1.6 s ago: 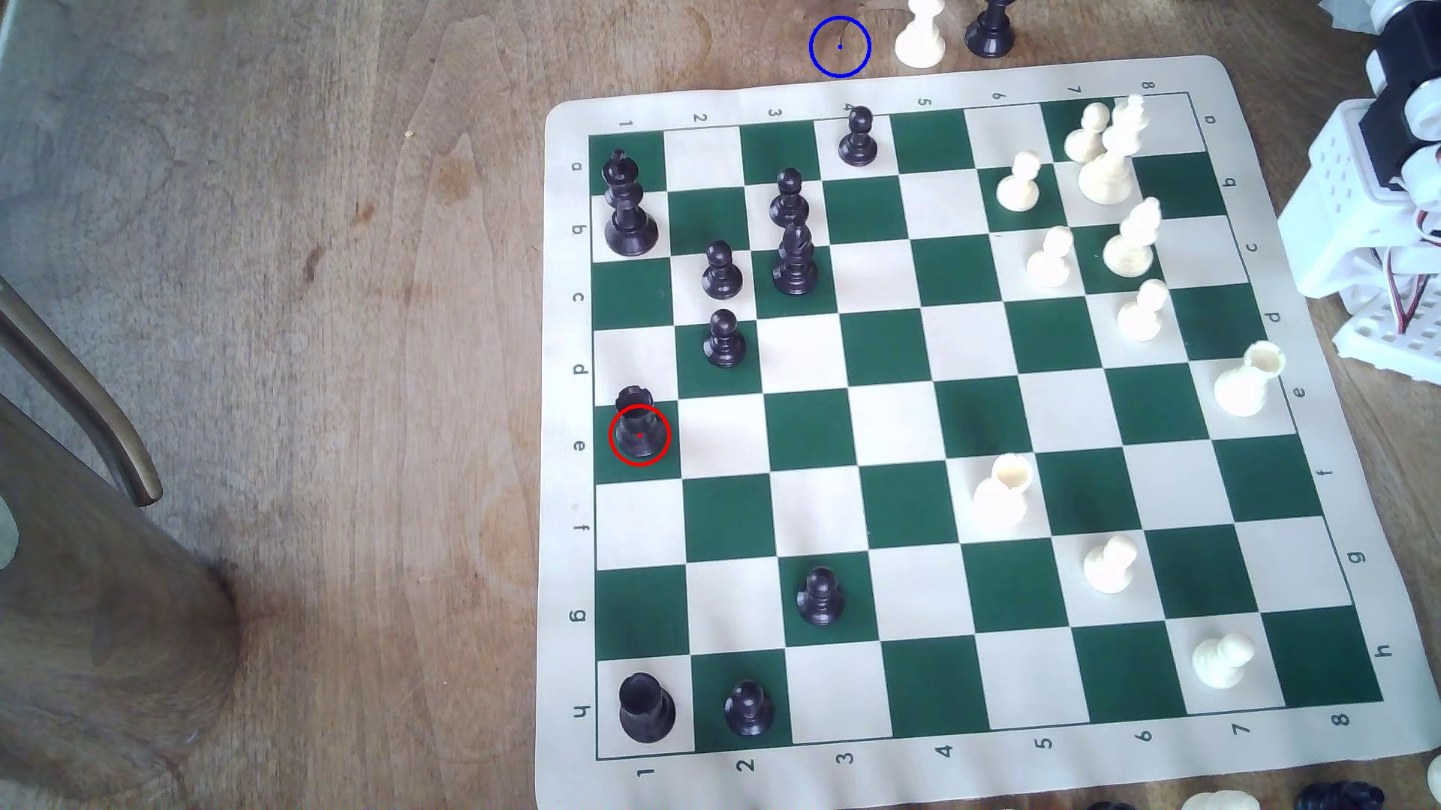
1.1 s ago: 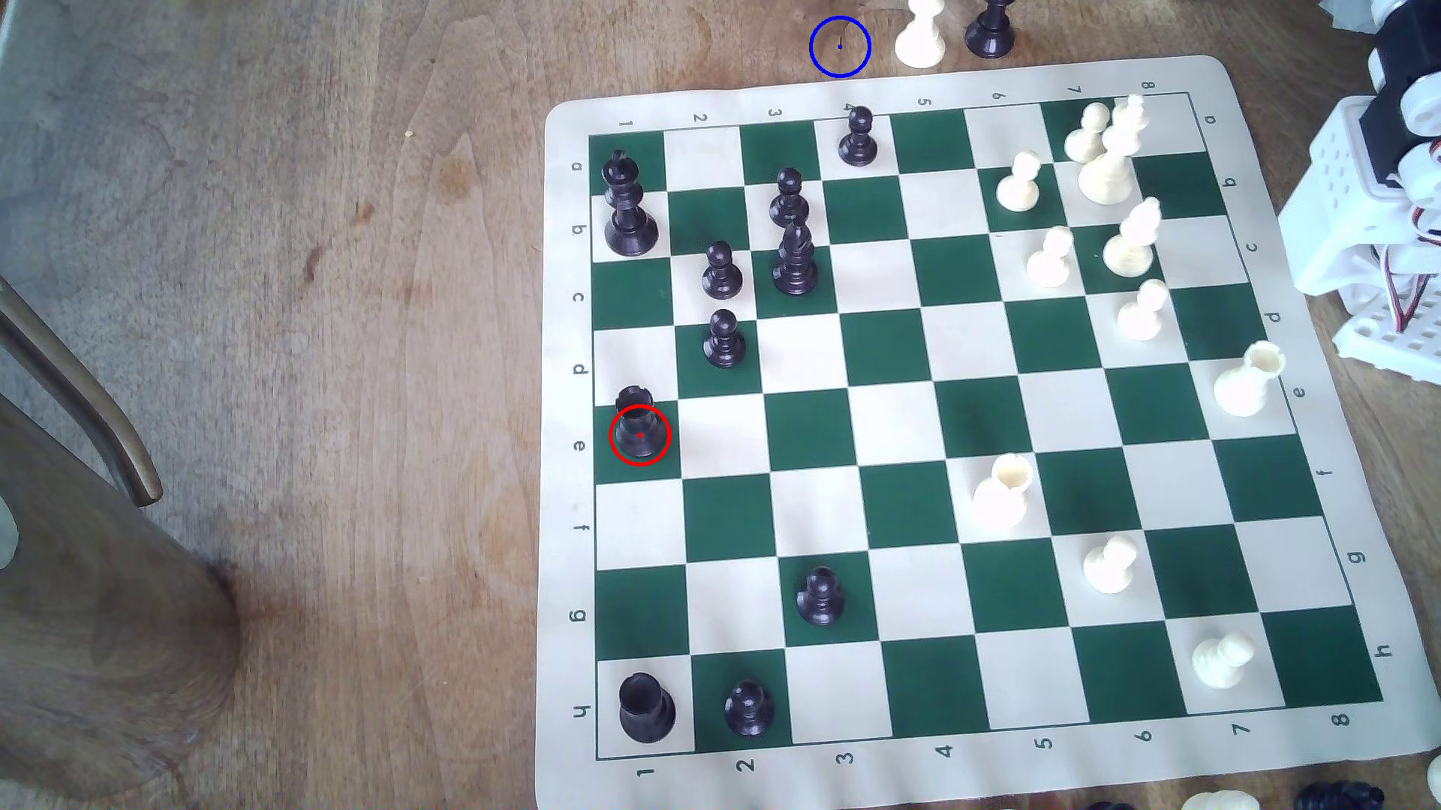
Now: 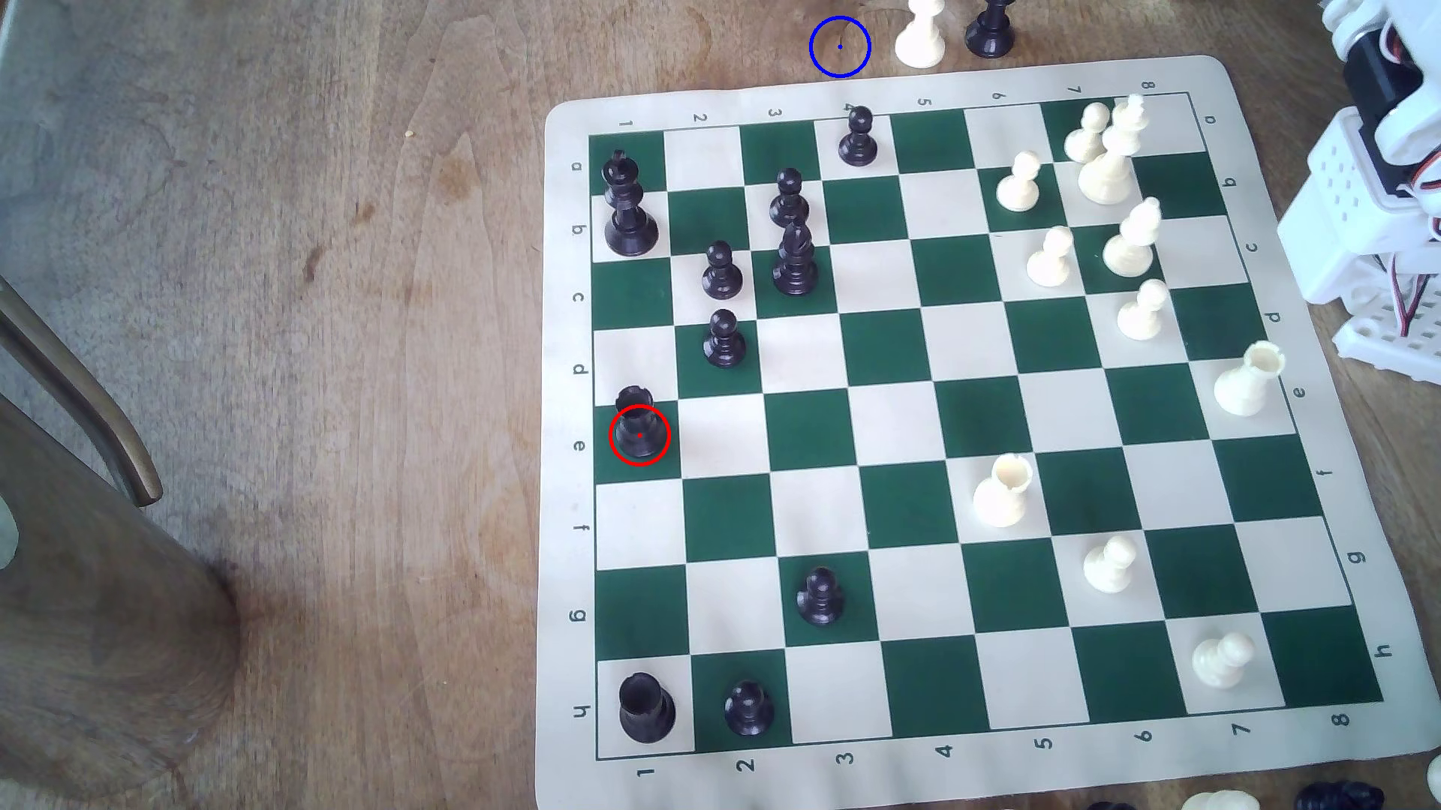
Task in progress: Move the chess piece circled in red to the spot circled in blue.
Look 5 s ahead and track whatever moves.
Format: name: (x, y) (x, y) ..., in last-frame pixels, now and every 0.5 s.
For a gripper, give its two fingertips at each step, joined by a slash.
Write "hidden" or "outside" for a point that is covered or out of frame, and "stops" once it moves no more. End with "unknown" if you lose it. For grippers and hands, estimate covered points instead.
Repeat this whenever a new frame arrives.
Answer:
black rook: (639, 425) (639, 425) (639, 425) (639, 425) (639, 425) (639, 425) (639, 425) (638, 425) (636, 424) (626, 414) (612, 400)
gripper: outside outside (881, 178)/(880, 177) (683, 319)/(676, 294) (558, 363)/(559, 340) (570, 353)/(576, 311) (611, 430)/(614, 389) (625, 433)/(627, 396) (612, 450)/(613, 415) (621, 453)/(623, 420) (626, 452)/(626, 437)

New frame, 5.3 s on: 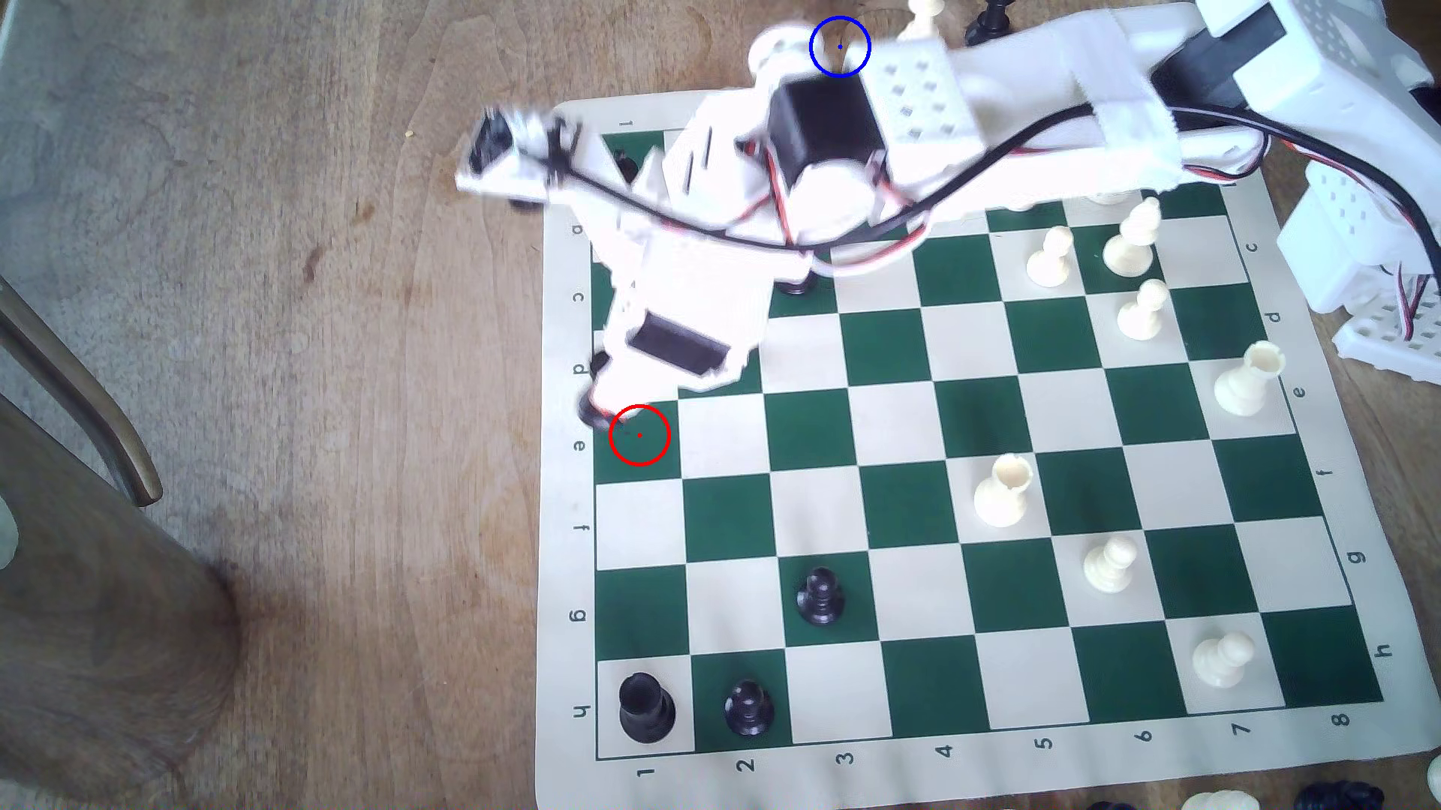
black rook: (603, 391) hidden hidden hidden (860, 5) (855, 16) (845, 34) stops
gripper: (595, 424)/(596, 409) outside outside outside outside (825, 22)/(832, 14) (824, 46)/(831, 38) (818, 40)/(825, 32) (820, 47)/(827, 38) (802, 24)/outside outside

